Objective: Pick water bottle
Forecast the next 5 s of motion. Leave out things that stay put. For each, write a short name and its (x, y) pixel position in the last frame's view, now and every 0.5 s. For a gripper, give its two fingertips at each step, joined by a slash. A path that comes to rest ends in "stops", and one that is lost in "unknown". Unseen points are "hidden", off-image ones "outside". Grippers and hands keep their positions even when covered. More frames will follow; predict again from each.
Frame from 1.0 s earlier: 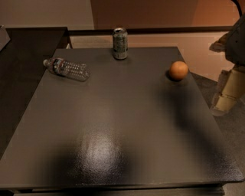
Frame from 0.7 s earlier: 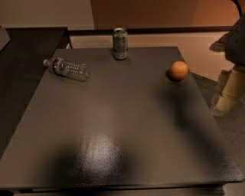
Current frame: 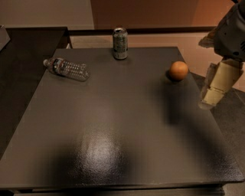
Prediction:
robot gripper: (204, 107)/(200, 44) (180, 97)/(180, 39) (155, 88)/(162, 37) (133, 81)/(145, 38) (114, 76)/(128, 39) (96, 79)/(112, 43) (78, 82)/(96, 47) (67, 82)/(85, 49) (60, 82)/(78, 51) (60, 83)/(79, 53) (62, 82)/(78, 57)

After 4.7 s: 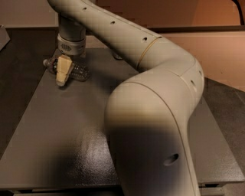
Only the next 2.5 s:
clear plastic water bottle: (67, 70) (68, 69) (68, 68) (68, 65) (68, 58) (67, 54)
robot gripper: (60, 84)/(80, 54) (64, 82)/(78, 58) (67, 80)/(76, 61) (70, 76)/(75, 61) (71, 70)/(76, 55) (72, 65)/(77, 51)

